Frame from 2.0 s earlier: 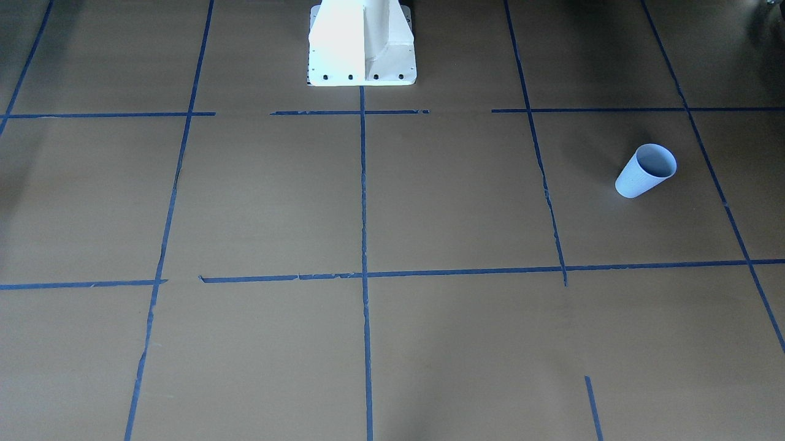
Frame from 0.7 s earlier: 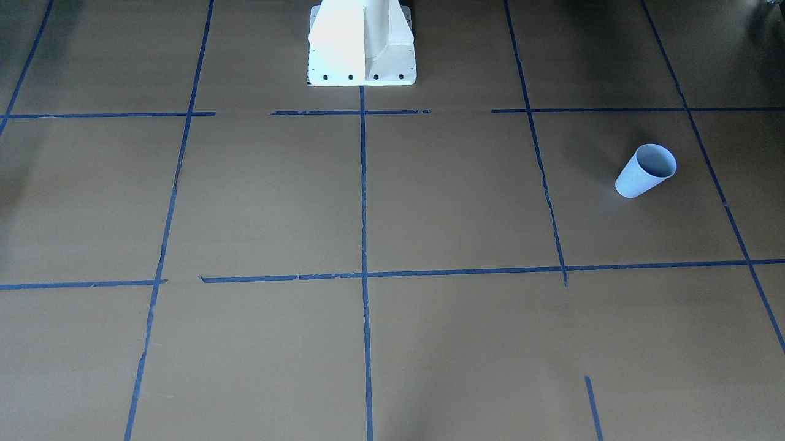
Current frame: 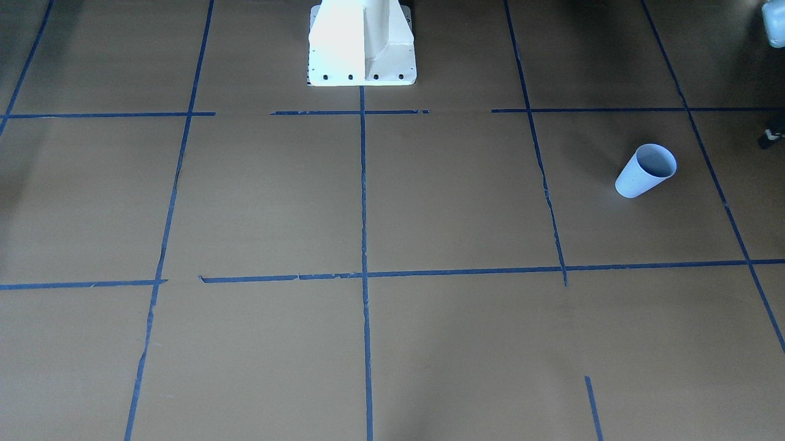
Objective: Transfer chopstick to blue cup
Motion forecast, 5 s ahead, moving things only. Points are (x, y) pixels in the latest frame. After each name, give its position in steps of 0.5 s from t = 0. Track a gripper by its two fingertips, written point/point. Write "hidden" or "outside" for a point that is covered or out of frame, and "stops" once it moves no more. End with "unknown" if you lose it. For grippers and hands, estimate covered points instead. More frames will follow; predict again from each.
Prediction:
blue cup: (645, 170) (645, 170) (645, 170) (645, 170) (644, 169) (640, 164) (637, 160) (563, 161) (478, 163) (398, 166) (379, 183)
robot's left gripper: outside/(762, 144) (735, 149)/(695, 151) (701, 154)/(664, 156) (689, 159)/(652, 161) (681, 161)/(645, 163) (665, 166)/(658, 167) (653, 156)/(651, 156) (615, 153)/(613, 153) (482, 146)/(480, 146) (399, 170)/(397, 170) (385, 182)/(383, 183)

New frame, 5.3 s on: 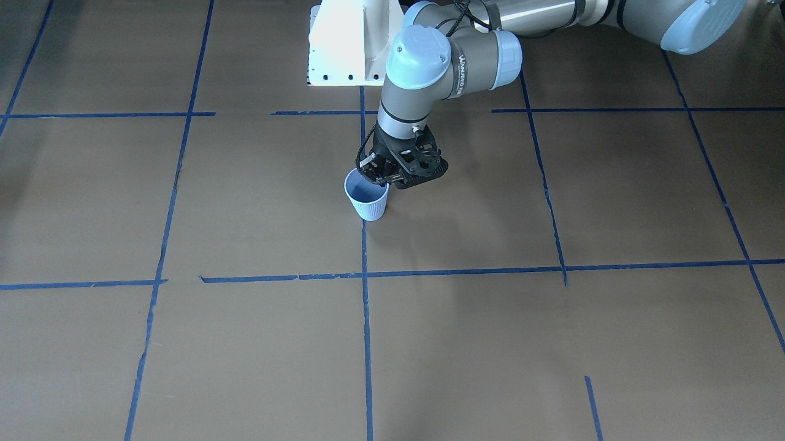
robot's left gripper: (389, 180)/(379, 184) (399, 160)/(361, 170) (436, 124)/(392, 135) (504, 102)/(462, 111) (523, 91)/(482, 99) (523, 85)/(482, 92) (522, 80)/(481, 85) (521, 76)/(479, 80) (520, 69)/(478, 71) stops

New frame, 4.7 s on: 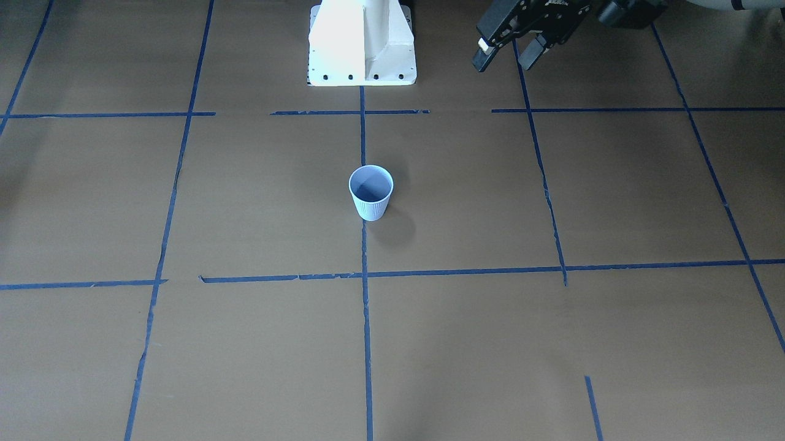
pink chopstick: hidden hidden hidden hidden (221, 108) (328, 90) (371, 116) (385, 133) (382, 143) (381, 152) (382, 159)
robot's left gripper: (520, 67)/(478, 68) (531, 72)/(489, 74) (601, 91)/(559, 95) (691, 96)/(649, 102) (754, 91)/(709, 97) outside/(742, 93) outside/(752, 88) stops
robot's right gripper: outside outside outside (74, 152)/(70, 152) (228, 105)/(224, 104) (330, 86)/(326, 86) (385, 109)/(381, 109) (390, 133)/(387, 132) (384, 140)/(381, 138) (378, 142)/(375, 141) (383, 146)/(365, 141)

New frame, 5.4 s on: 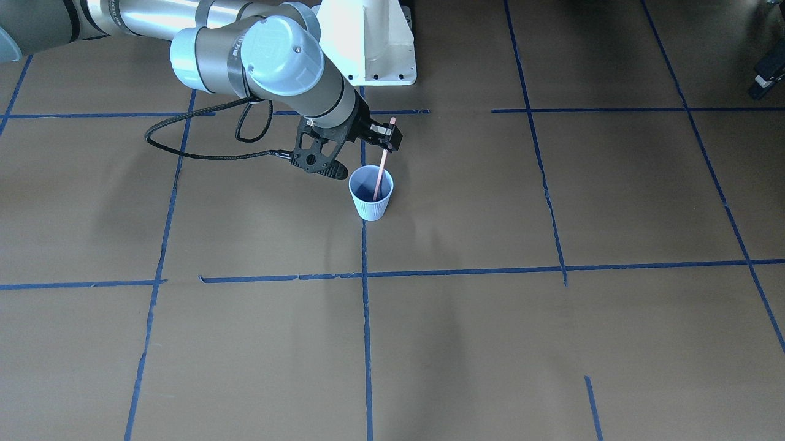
robot's left gripper: outside/(753, 95) outside/(754, 99) outside/(755, 101) outside/(755, 101) outside/(776, 105) outside outside outside outside stops
robot's right gripper: (393, 146)/(352, 136) (335, 165)/(287, 165) (170, 213)/(114, 220) (33, 216)/outside outside outside outside outside outside outside outside

